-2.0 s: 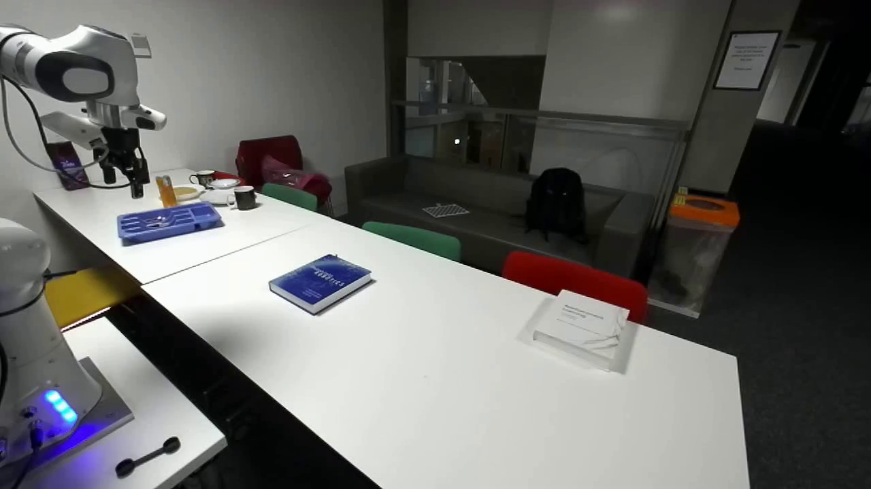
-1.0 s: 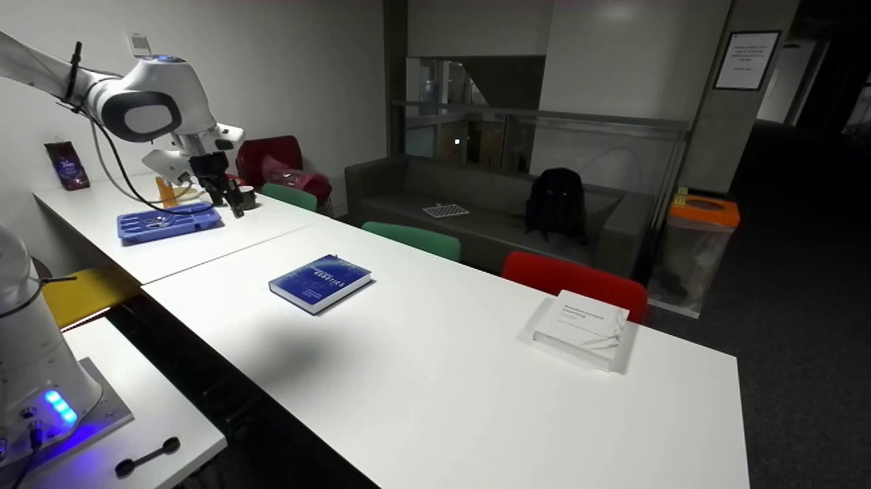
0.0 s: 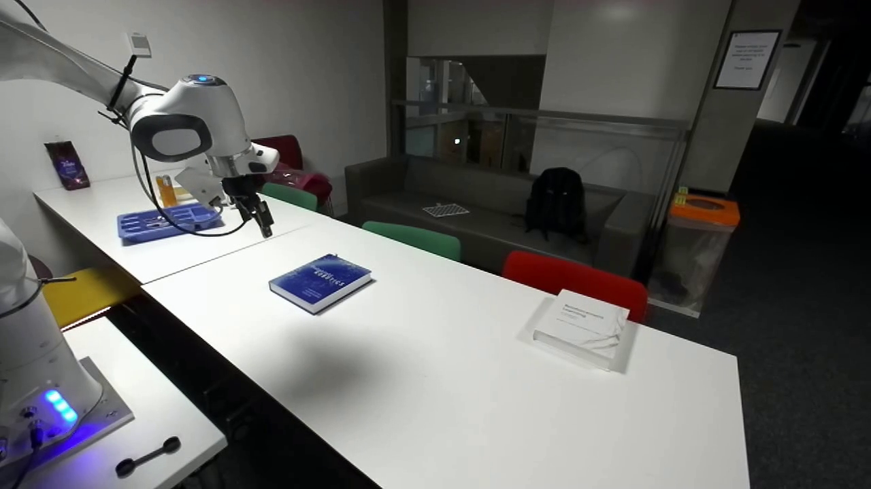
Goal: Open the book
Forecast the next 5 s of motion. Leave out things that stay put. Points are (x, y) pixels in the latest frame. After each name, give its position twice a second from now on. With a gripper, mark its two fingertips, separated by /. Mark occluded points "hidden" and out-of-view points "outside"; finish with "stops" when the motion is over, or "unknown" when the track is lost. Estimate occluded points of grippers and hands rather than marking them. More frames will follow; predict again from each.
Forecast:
gripper: (269, 237)/(250, 222) (296, 239)/(276, 225) (335, 250)/(314, 239) (353, 257)/(332, 246) (353, 257)/(332, 246) (356, 278)/(336, 265) (365, 289)/(345, 272) (364, 292)/(344, 276) stops

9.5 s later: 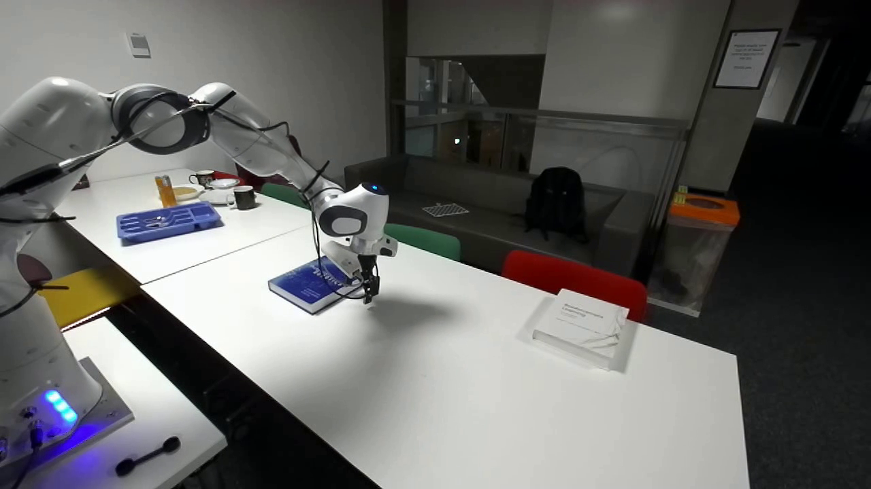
blue hardcover book: (320, 283) (320, 283) (320, 283) (319, 282) (313, 281) (312, 280) (311, 275) (307, 267) (302, 261) stops
gripper: (366, 304)/(349, 288) (367, 304)/(350, 289) (367, 304)/(349, 289) (364, 305)/(347, 289) (347, 299)/(331, 278) (339, 288)/(325, 265) (333, 270)/(320, 246) (326, 252)/(312, 230) (312, 235)/(298, 215) (301, 232)/(288, 212) (292, 229)/(277, 211)

